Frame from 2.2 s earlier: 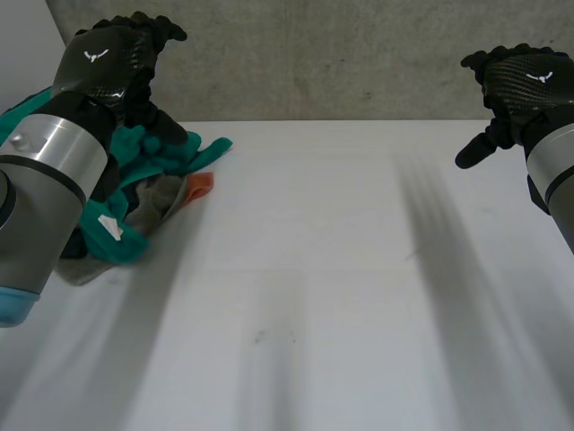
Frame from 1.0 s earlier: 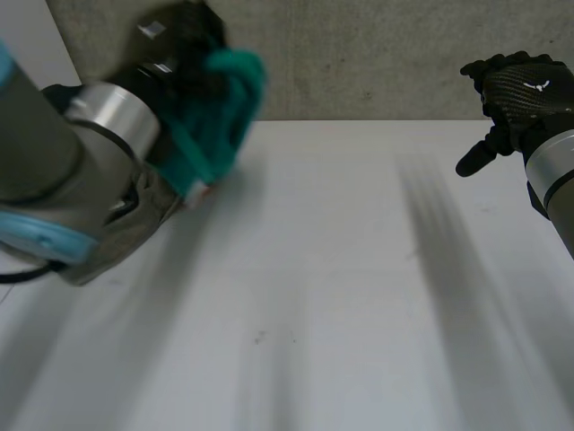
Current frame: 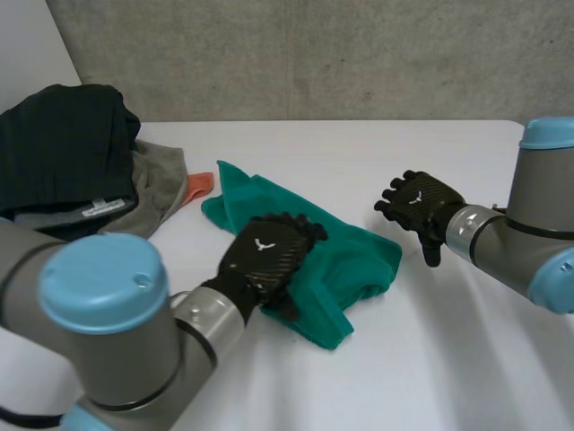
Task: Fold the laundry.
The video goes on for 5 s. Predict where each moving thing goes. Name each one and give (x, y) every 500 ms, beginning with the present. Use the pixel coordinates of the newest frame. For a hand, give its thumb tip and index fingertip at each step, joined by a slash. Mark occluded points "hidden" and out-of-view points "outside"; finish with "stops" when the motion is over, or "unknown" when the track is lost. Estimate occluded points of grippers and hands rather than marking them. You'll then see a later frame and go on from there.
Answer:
green towel: (309, 251) (300, 246) (321, 151) (300, 251) (300, 251) (300, 224) (336, 154) (344, 109) (337, 159) (332, 244) (334, 241)
left robot hand: (294, 316)/(325, 236) (302, 282)/(330, 230) (215, 141)/(231, 99) (176, 272)/(211, 191) (217, 235)/(242, 171) (214, 231)/(229, 201) (186, 146)/(200, 115) (206, 71)/(217, 44) (217, 134)/(233, 91) (224, 240)/(248, 176) (213, 251)/(235, 224)
right robot hand: (433, 262)/(378, 207) (387, 248)/(366, 218) (408, 83)/(387, 47) (333, 220)/(291, 143) (387, 199)/(350, 150) (394, 188)/(368, 160) (489, 120)/(454, 89) (486, 85)/(466, 48) (458, 165)/(439, 129) (429, 286)/(405, 253) (432, 294)/(405, 259)

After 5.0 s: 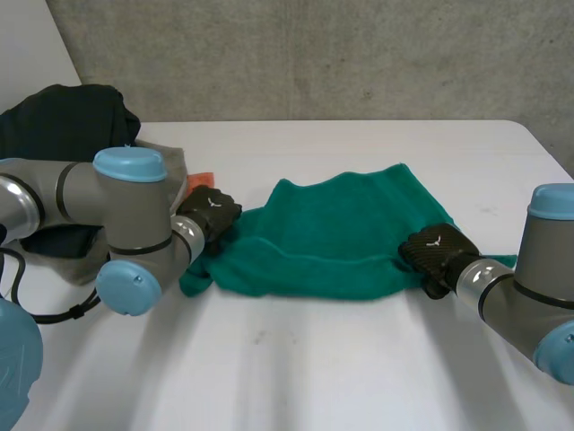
green towel: (334, 241) (318, 235) (322, 233) (362, 208) (354, 161) (341, 149) (355, 208) (360, 194) (364, 111) (369, 33) (351, 155)
left robot hand: (213, 251)/(235, 224) (186, 226)/(205, 189) (197, 248)/(215, 215) (166, 171)/(183, 142) (177, 134)/(191, 105) (197, 142)/(209, 113) (190, 190)/(204, 161) (178, 188)/(194, 156) outside outside (187, 180)/(199, 152)
right robot hand: (432, 294)/(405, 259) (465, 240)/(439, 203) (469, 241)/(442, 203) (544, 165)/(509, 129) (529, 145)/(499, 111) (488, 175)/(467, 143) (498, 242)/(481, 214) (529, 251)/(511, 225) outside outside (518, 179)/(503, 152)

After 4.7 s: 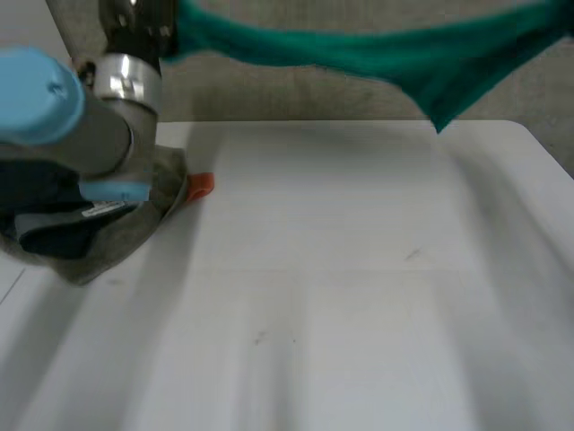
green towel: (386, 52) (344, 203) (361, 255) (351, 238) (345, 229) (344, 230) (345, 231) (348, 232) (350, 233) (372, 235) (348, 237)
left robot hand: (167, 53)/(173, 27) (189, 241)/(205, 210) (174, 304)/(201, 267) (194, 242)/(217, 199) (203, 213)/(224, 159) (195, 234)/(218, 159) (197, 233)/(218, 150) (201, 227)/(220, 139) (205, 223)/(222, 131) (205, 223)/(223, 130) (207, 211)/(224, 113)
right robot hand: (572, 31)/(565, 11) (515, 242)/(496, 211) (563, 281)/(542, 246) (517, 224)/(503, 188) (497, 209)/(485, 171) (515, 257)/(496, 215) (524, 263)/(506, 219) (531, 258)/(514, 211) (531, 255)/(515, 211) (520, 243)/(515, 218) (316, 253)/(303, 216)

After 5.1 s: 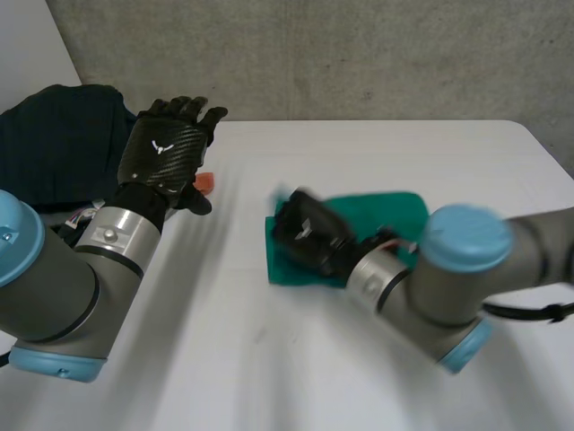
green towel: (345, 237) (343, 248) (343, 249) (313, 251) (311, 254) (311, 254) (311, 254) (395, 230) (487, 203) (548, 186) (546, 188)
left robot hand: (207, 209)/(224, 111) (243, 204)/(267, 107) (264, 213)/(290, 118) (255, 194)/(273, 98) (279, 275)/(290, 204) (286, 229)/(322, 146) (314, 247)/(380, 154) (329, 242)/(402, 145) (342, 235)/(421, 133) (309, 206)/(381, 108) (176, 133)/(215, 51)
right robot hand: (291, 254)/(278, 215) (402, 247)/(362, 189) (435, 248)/(410, 200) (356, 225)/(338, 143) (346, 278)/(325, 214) (392, 246)/(387, 172) (356, 295)/(349, 224) outside outside outside outside

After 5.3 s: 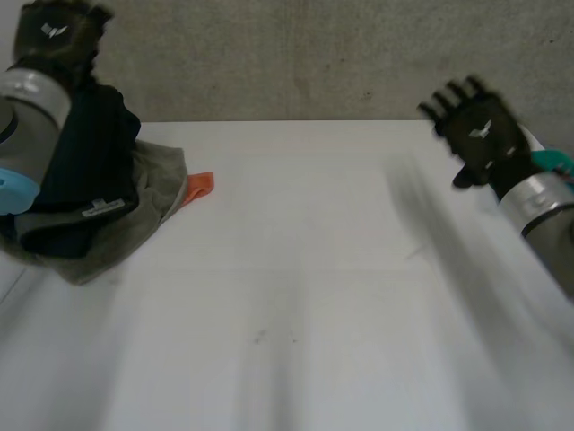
dark shorts: (67, 169) (103, 142) (281, 202) (325, 224) (322, 226) (336, 206) (339, 216) (337, 233) (337, 228) (328, 221) (334, 221)
left robot hand: (91, 86)/(109, 14) (100, 99)/(117, 61) (267, 169)/(285, 140) (262, 187)/(290, 129) (244, 197)/(266, 161) (219, 180)/(236, 153) (225, 190)/(240, 160) (239, 207)/(254, 174) (230, 210)/(250, 174) (218, 259)/(238, 215) (238, 266)/(259, 234)
right robot hand: (457, 183)/(422, 107) (452, 251)/(407, 180) (479, 240)/(452, 159) (455, 278)/(444, 202) (404, 286)/(402, 243) (440, 194)/(429, 159) (458, 176)/(440, 120) (453, 212)/(431, 134) (411, 334)/(390, 267) (403, 272)/(384, 225) (409, 247)/(391, 218)

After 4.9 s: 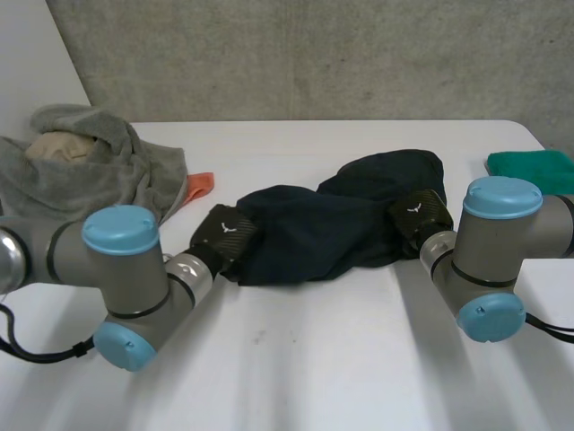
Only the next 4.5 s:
dark shorts: (334, 222) (345, 202) (359, 185) (340, 126) (323, 138) (332, 239) (335, 267) (332, 266) (330, 266) (331, 259)
left robot hand: (235, 268)/(257, 235) (220, 209)/(238, 182) (198, 125)/(213, 110) (222, 117)/(238, 108) (208, 260)/(222, 239) (202, 304)/(227, 260) (206, 311)/(235, 259) (221, 273)/(243, 234) (236, 235)/(252, 208) (237, 335)/(258, 290)
right robot hand: (408, 250)/(389, 221) (446, 187)/(425, 157) (469, 113)/(448, 86) (430, 121)/(416, 97) (408, 253)/(386, 224) (438, 318)/(406, 285) (457, 354)/(421, 318) (457, 342)/(422, 307) (457, 330)/(424, 296) (452, 301)/(423, 267)

